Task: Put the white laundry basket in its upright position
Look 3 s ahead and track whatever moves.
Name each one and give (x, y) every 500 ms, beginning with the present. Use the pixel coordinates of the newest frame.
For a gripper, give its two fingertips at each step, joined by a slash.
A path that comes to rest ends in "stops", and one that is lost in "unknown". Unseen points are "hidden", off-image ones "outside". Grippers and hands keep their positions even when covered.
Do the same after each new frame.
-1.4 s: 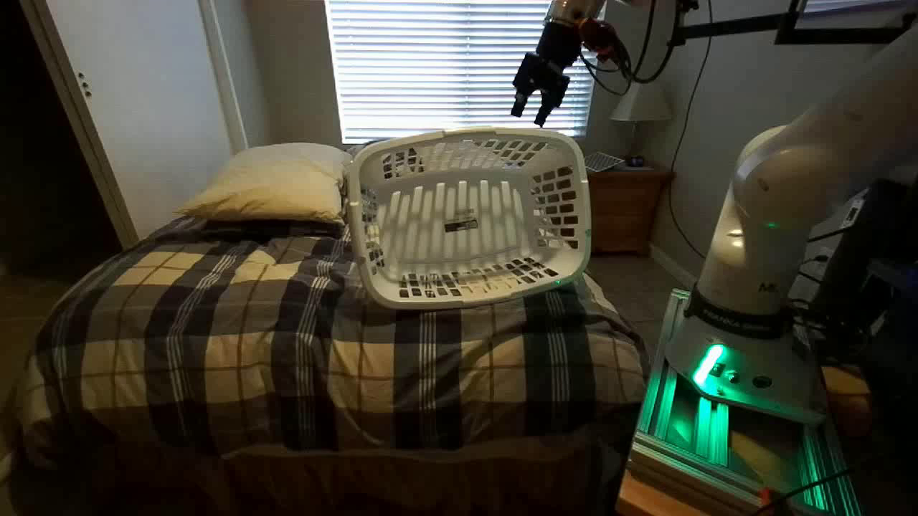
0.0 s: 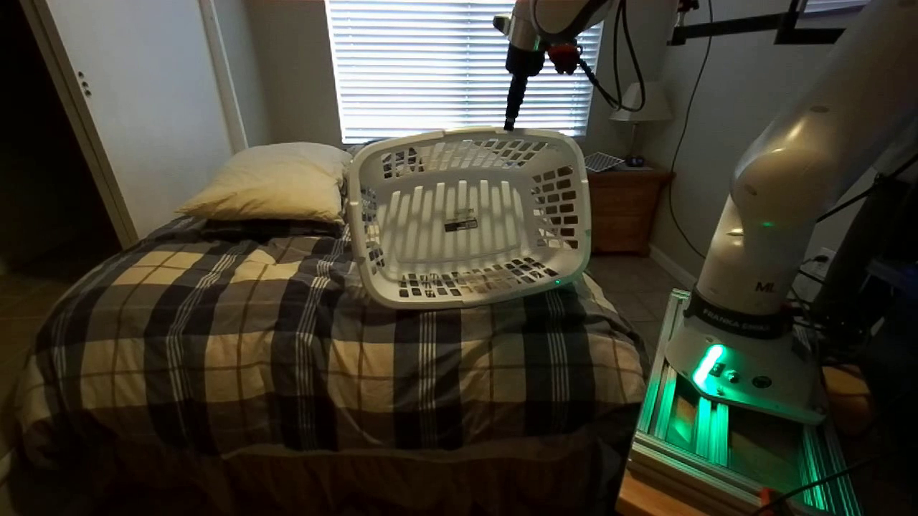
gripper: (513, 110)/(508, 129) (481, 108)/(484, 131) (475, 115)/(477, 139) (468, 99)/(466, 123) (468, 90)/(459, 111) (474, 97)/(460, 111) (498, 96)/(480, 104)

